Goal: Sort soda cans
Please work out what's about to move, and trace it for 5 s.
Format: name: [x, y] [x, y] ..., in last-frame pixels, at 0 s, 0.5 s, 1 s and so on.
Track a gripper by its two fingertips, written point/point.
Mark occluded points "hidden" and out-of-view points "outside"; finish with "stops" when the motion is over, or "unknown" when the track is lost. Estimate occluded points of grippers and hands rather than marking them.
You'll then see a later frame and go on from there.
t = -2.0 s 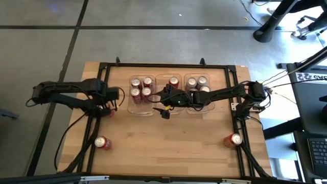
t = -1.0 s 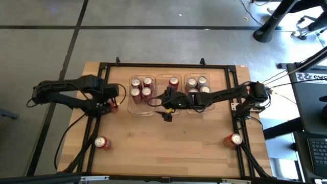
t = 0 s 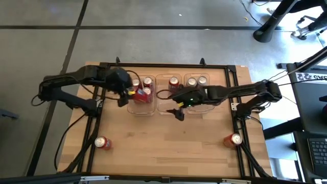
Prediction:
red soda can: [138, 95] [157, 95] [159, 92] [161, 89] [162, 87] stops
robot's left gripper: [131, 89]/[132, 97] [150, 88]/[151, 97] [157, 86]/[158, 95] [163, 84]/[164, 92] [160, 81]/[162, 89] [159, 80]/[162, 87] [159, 79]/[162, 87] [160, 78]/[163, 86] [158, 76]/[161, 85] [148, 88]/[150, 99] [149, 91]/[150, 102]
robot's right gripper: [166, 111]/[168, 98] [168, 103]/[169, 99] [170, 95]/[170, 95] [171, 96]/[171, 95] [172, 96]/[172, 96] [172, 96]/[172, 96] [173, 96]/[173, 96] [172, 97]/[172, 97] [172, 97]/[172, 97] [173, 99]/[173, 99] [197, 115]/[197, 115]

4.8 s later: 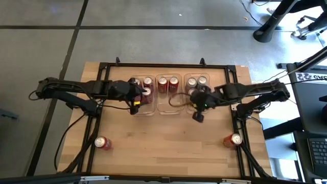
red soda can: [233, 141] hidden hidden hidden hidden hidden [230, 141] [214, 143] [212, 140] [194, 125] [179, 102]
robot's right gripper: [190, 105]/[190, 105] [214, 125]/[218, 119] [227, 140]/[233, 128] [234, 143]/[237, 131] [235, 146]/[237, 134] [233, 145]/[236, 134] [224, 147]/[227, 136] [213, 145]/[218, 135] [208, 144]/[212, 135] [195, 129]/[199, 120] [180, 106]/[184, 97]

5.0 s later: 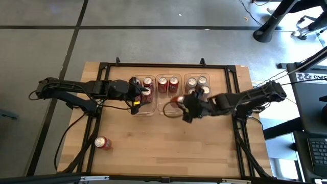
red soda can: [179, 102] [176, 93] [176, 95] stops
robot's left gripper: [148, 91]/[150, 102] [148, 91]/[149, 102] [148, 91]/[149, 102] [148, 91]/[149, 102] [141, 104]/[140, 116] [141, 115]/[138, 128] [121, 125]/[119, 136] [107, 130]/[107, 141] [102, 135]/[100, 146] stops
robot's right gripper: [180, 106]/[184, 97] [175, 95]/[180, 87] [173, 97]/[178, 90] [173, 97]/[179, 86] [173, 107]/[179, 94] [174, 116]/[180, 104] [174, 118]/[181, 106] [173, 118]/[179, 105] stops

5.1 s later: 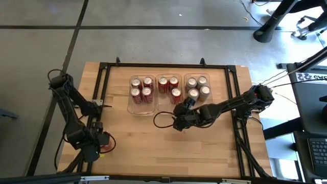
red soda can: [104, 144] [108, 142] [112, 141] [124, 133] [143, 119] [159, 99] [164, 94] stops
robot's left gripper: [102, 136]/[101, 148] [106, 137]/[105, 148] [110, 136]/[109, 147] [120, 127]/[121, 137] [138, 112]/[139, 122] [154, 90]/[156, 100] [159, 87]/[162, 96] [159, 88]/[163, 96] [161, 88]/[164, 97] [158, 87]/[161, 97] [145, 88]/[146, 94]
robot's right gripper: [172, 116]/[179, 104] [172, 116]/[179, 104] [172, 116]/[179, 104] [173, 121]/[178, 109] [177, 129]/[182, 115] [178, 134]/[183, 120] [178, 133]/[183, 120] [177, 132]/[183, 119] [177, 133]/[183, 120] [177, 133]/[183, 120] [171, 134]/[174, 120]

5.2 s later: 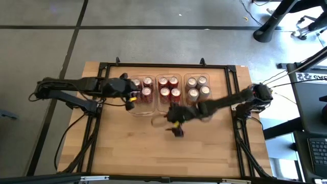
robot's left gripper: [141, 90]/[142, 93] [132, 90]/[133, 90] [128, 87]/[129, 88] [132, 92]/[132, 93] [133, 99]/[133, 99] [131, 99]/[131, 99] stops
robot's right gripper: [166, 130]/[165, 118] [175, 98]/[174, 91] [193, 97]/[192, 91] [194, 93]/[194, 88] [206, 92]/[206, 91] [205, 97]/[205, 96] [204, 95]/[205, 94] [205, 101]/[205, 100] [205, 104]/[205, 103] stops

